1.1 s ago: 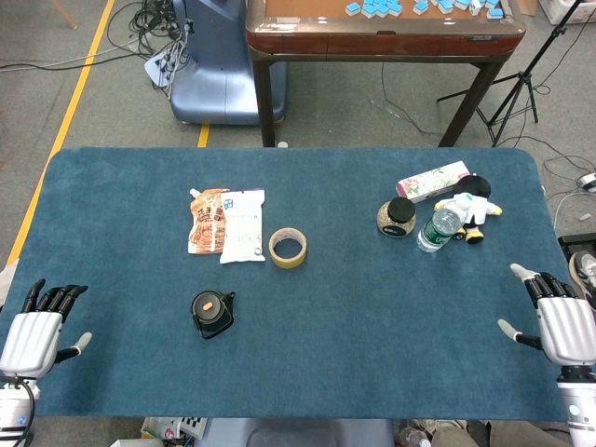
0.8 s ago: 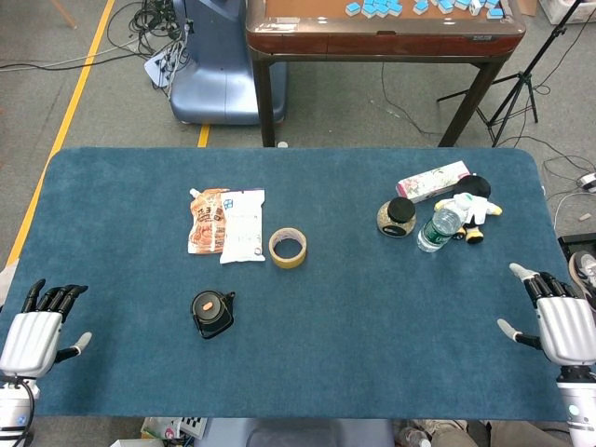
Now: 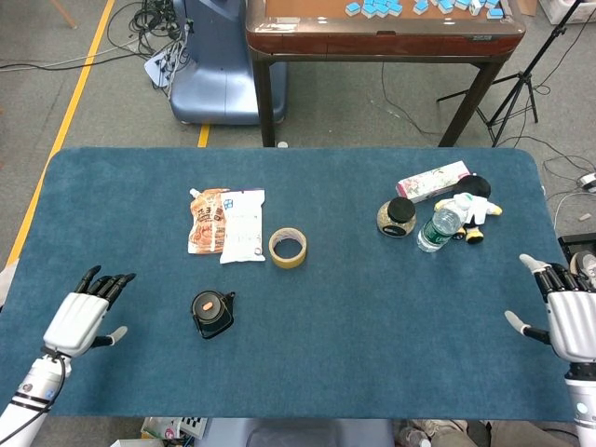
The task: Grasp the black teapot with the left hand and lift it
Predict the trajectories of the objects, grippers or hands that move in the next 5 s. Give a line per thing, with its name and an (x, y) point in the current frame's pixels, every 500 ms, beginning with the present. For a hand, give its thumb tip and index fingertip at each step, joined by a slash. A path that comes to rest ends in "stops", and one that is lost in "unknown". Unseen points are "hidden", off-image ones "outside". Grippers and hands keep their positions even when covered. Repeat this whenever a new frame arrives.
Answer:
black teapot: (213, 313) (213, 313) (213, 313) (213, 313) (213, 312) (210, 304) (205, 290) (202, 280) stops
left robot hand: (126, 328)/(134, 275) (161, 336)/(182, 280) (197, 340)/(223, 288) (210, 343)/(240, 291) (218, 342)/(248, 289) (210, 330)/(235, 277) (191, 314)/(210, 260) (179, 300)/(192, 249) (173, 310)/(186, 273) (184, 318)/(196, 282) (184, 318)/(194, 287)
right robot hand: (506, 312)/(521, 255) (512, 315)/(529, 259) (517, 318)/(535, 263) (521, 319)/(539, 263) (524, 320)/(543, 264) (523, 319)/(542, 264) (520, 318)/(538, 264) (517, 320)/(535, 264) (516, 321)/(532, 266) (519, 323)/(537, 267) (521, 324)/(539, 268)

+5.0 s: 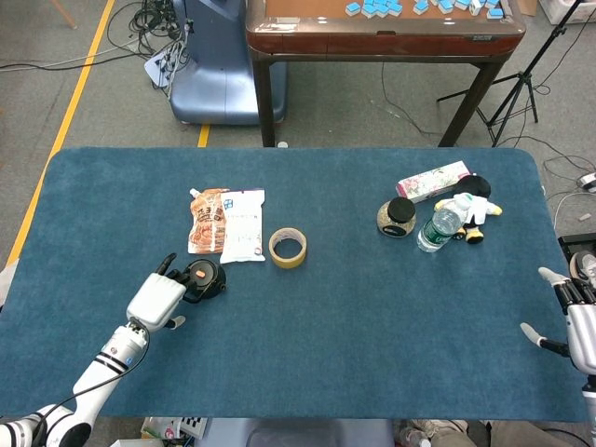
black teapot: (202, 280) (202, 280) (202, 281) (203, 282) (205, 283) (205, 286) (198, 292) (187, 297) (170, 290) (165, 288) (163, 287)
left robot hand: (184, 318)/(194, 287) (186, 320)/(194, 291) (186, 322)/(194, 292) (190, 325)/(197, 296) (193, 327)/(199, 299) (207, 327)/(197, 300) (216, 308)/(188, 292) (206, 290)/(179, 283) (182, 274)/(160, 274) (174, 276)/(156, 274) (173, 276)/(154, 274)
right robot hand: (521, 324)/(539, 268) (523, 325)/(542, 270) (525, 326)/(544, 271) (527, 327)/(546, 272) (529, 328)/(549, 273) (528, 326)/(548, 271) (529, 325)/(550, 270) (530, 325)/(551, 271) (525, 327)/(545, 272) (512, 333)/(523, 278) (503, 337)/(509, 282)

